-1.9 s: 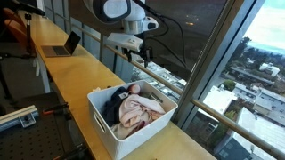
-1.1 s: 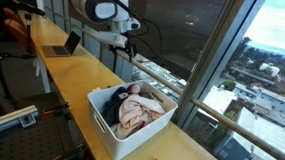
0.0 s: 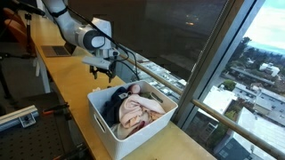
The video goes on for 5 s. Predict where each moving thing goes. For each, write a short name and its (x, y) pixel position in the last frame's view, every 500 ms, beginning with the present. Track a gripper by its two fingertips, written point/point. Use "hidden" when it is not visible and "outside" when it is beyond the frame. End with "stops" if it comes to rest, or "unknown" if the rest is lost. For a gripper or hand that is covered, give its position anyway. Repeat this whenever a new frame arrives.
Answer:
small white plush toy: (97, 92) (97, 92) (97, 92) hidden hidden hidden hidden (127, 57) (135, 59) (136, 72) (137, 88)
gripper: (110, 82)/(97, 79) (108, 90)/(95, 87) (105, 98)/(92, 94) (104, 98)/(93, 95) (100, 97)/(96, 96) (99, 97)/(98, 97) (108, 85)/(106, 85) (130, 64)/(128, 64) (138, 65)/(136, 64) (139, 73)/(137, 72) (143, 74)/(135, 72)

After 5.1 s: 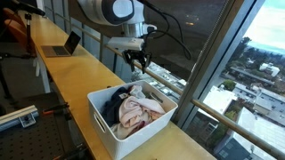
brown plush animal: (110, 92) (110, 92) (110, 92) (110, 92) (110, 92) (110, 92) hidden hidden hidden (110, 62) (123, 63)
gripper: (144, 73)/(134, 71) (139, 66)/(124, 65) (123, 67)/(109, 67) (115, 73)/(102, 74) (115, 79)/(101, 79) (114, 86)/(101, 86) (118, 96)/(105, 96) (115, 104)/(106, 103) (100, 97)/(98, 97) (102, 74)/(102, 74) (129, 63)/(129, 63)

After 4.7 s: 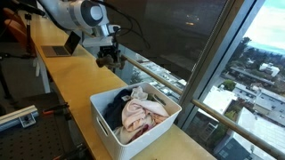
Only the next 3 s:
brown plush animal: (110, 62) (133, 64) (141, 77) (138, 105) (137, 112) stops
gripper: (113, 66)/(113, 66) (138, 67)/(138, 67) (146, 82)/(142, 82) (152, 82)/(138, 81) stops

